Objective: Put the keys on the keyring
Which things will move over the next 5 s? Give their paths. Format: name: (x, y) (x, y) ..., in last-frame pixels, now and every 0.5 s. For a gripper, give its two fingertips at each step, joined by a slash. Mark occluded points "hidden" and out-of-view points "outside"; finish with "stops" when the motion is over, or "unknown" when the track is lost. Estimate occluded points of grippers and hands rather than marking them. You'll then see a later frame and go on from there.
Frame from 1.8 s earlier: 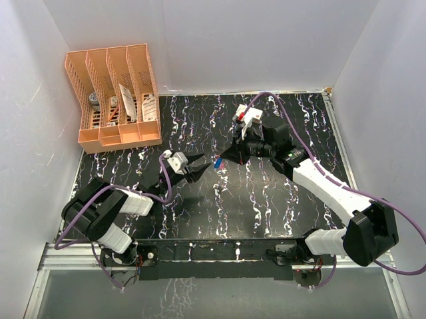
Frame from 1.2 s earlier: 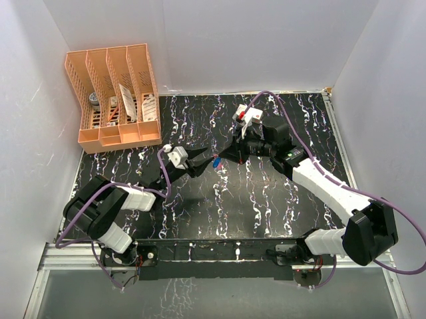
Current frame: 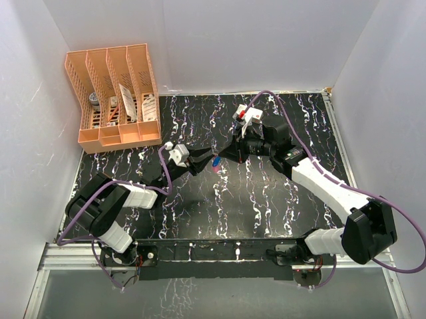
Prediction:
keyring with pink strap: (216, 163) (216, 163) (215, 164) (214, 162) (210, 158) (208, 157) (208, 158) (207, 158) (210, 161) (215, 161) (217, 161)
robot's left gripper: (212, 148)/(215, 153) (213, 150)/(216, 154) (215, 151)/(216, 152) (214, 149)/(215, 150) (212, 145)/(212, 146) (212, 145)/(212, 146) (212, 147)/(213, 147) (209, 147)/(210, 147) (213, 150)/(214, 151) (219, 150)/(219, 150) (221, 150)/(221, 150)
robot's right gripper: (218, 153)/(219, 153) (218, 154)/(219, 153) (218, 154)/(218, 154) (218, 154)/(218, 153) (217, 153)/(217, 153) (214, 153)/(214, 152) (213, 153)/(215, 152) (225, 143)/(233, 137) (223, 147)/(228, 141) (222, 151)/(225, 146) (222, 152)/(225, 148)

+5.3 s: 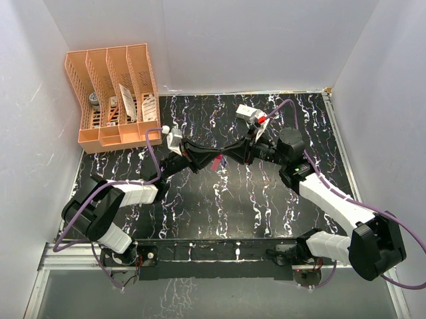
keyring with pink strap: (217, 161) (218, 160) (219, 156) (219, 153) (219, 153) (219, 154) (219, 153) (218, 150) (219, 147) (220, 146) (223, 149)
blue key: (223, 161) (222, 160) (222, 158) hidden hidden hidden hidden hidden (224, 148) (223, 148) (224, 154)
robot's left gripper: (221, 151)/(221, 151) (219, 147)/(221, 153) (202, 138)/(211, 149) (207, 143)/(221, 162) (216, 147)/(231, 165) (215, 142)/(233, 159) (216, 142)/(229, 153) (219, 144)/(227, 150) (223, 147)/(224, 147) stops
robot's right gripper: (222, 150)/(224, 148) (223, 150)/(223, 149) (225, 147)/(225, 146) (224, 142)/(225, 142) (224, 143)/(225, 143) (224, 144)/(224, 143) (224, 144)/(224, 143) (225, 143)/(225, 143) (225, 142)/(226, 142) (226, 145)/(227, 144) (227, 148)/(228, 148)

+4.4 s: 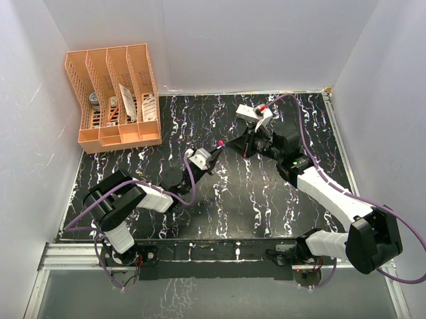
keyring with pink strap: (220, 146) (222, 149) (224, 152) (225, 154) (223, 155) (221, 156) (220, 159) (221, 160) (224, 159) (232, 168) (227, 165)
blue key: (223, 147) (224, 152) (225, 158) (224, 161) (223, 161) (222, 162) (222, 163) hidden hidden hidden hidden
robot's left gripper: (221, 145)/(222, 146) (220, 145)/(221, 146) (211, 139)/(213, 140) (204, 134)/(218, 142) (201, 143)/(216, 155) (211, 149)/(227, 168) (213, 143)/(230, 162) (211, 141)/(229, 159) (205, 140)/(223, 156) (203, 139)/(222, 155) (194, 138)/(215, 154)
robot's right gripper: (226, 144)/(226, 143) (227, 148)/(228, 148) (228, 152)/(229, 151) (228, 154)/(228, 153) (227, 149)/(228, 149) (227, 154)/(228, 154) (226, 158)/(226, 158) (226, 161)/(227, 161) (228, 163)/(229, 163) (230, 168)/(230, 168) (227, 169)/(228, 169)

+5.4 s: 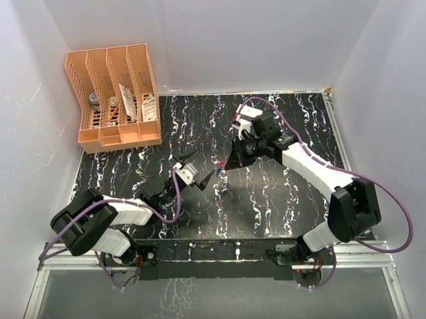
keyring with pink strap: (222, 165) (218, 163) (218, 164) (222, 170) (221, 168) (217, 168) (214, 168) (213, 162) (216, 152) stops
blue key: (218, 171) (214, 168) (208, 167) (218, 162) (217, 164) (213, 172) (210, 173) (209, 166) (214, 155) stops
robot's left gripper: (198, 150)/(216, 169) (201, 154)/(217, 174) (200, 145)/(216, 164) (199, 142)/(215, 161) (201, 142)/(217, 161) (180, 134)/(202, 147) (186, 142)/(205, 153) (193, 148)/(206, 156) (207, 139)/(214, 145) (212, 143)/(214, 147) (213, 147)/(214, 149)
robot's right gripper: (225, 168)/(225, 168) (220, 165)/(221, 165) (220, 167)/(220, 167) (220, 169)/(221, 169) (220, 170)/(220, 170) (217, 169)/(218, 169) (215, 168)/(215, 168) (213, 164)/(214, 164) (217, 154)/(217, 154) stops

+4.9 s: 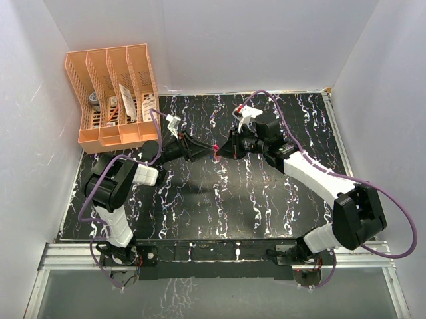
keyring with pink strap: (216, 152) (216, 152) (216, 153) (215, 151) (207, 142) (210, 144) (212, 146) (214, 144) (216, 144) (217, 147) (219, 149)
blue key: (212, 156) hidden (212, 157) (211, 156) (204, 146) (207, 149) (210, 151) (213, 151) (215, 151) (216, 153) (217, 155)
robot's left gripper: (213, 147)/(214, 150) (214, 146)/(214, 147) (214, 146)/(214, 147) (211, 145)/(211, 145) (202, 136)/(202, 136) (201, 135)/(201, 135) (207, 141)/(207, 140) (209, 140)/(209, 139) (212, 141)/(212, 140) (212, 143)/(212, 142) (213, 146)/(213, 146)
robot's right gripper: (216, 152)/(217, 152) (215, 152)/(216, 152) (214, 151)/(215, 151) (212, 148)/(215, 147) (216, 146)/(219, 145) (216, 138)/(219, 137) (214, 139)/(217, 139) (212, 144)/(216, 144) (212, 144)/(216, 144) stops

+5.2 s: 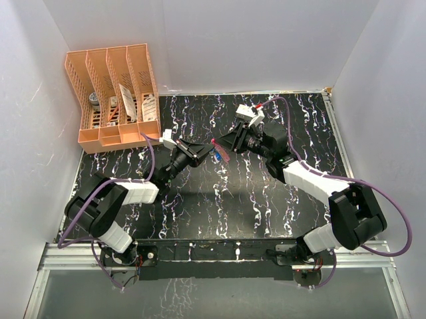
blue key: (218, 156) (218, 155) (218, 155) (218, 153) (220, 150) (221, 150) (222, 150) (224, 150) (225, 151) (225, 153) (225, 156)
robot's left gripper: (214, 145)/(214, 145) (215, 145)/(215, 144) (214, 144)/(215, 143) (215, 142)/(215, 141) (216, 139)/(216, 138) (218, 139)/(218, 138) (219, 139)/(219, 138) (221, 139)/(221, 138) (222, 139)/(223, 139) (222, 142)/(222, 142) (222, 145)/(222, 145)
robot's right gripper: (214, 140)/(217, 140) (216, 141)/(218, 141) (216, 140)/(218, 140) (219, 140)/(221, 140) (223, 137)/(226, 137) (223, 140)/(225, 141) stops

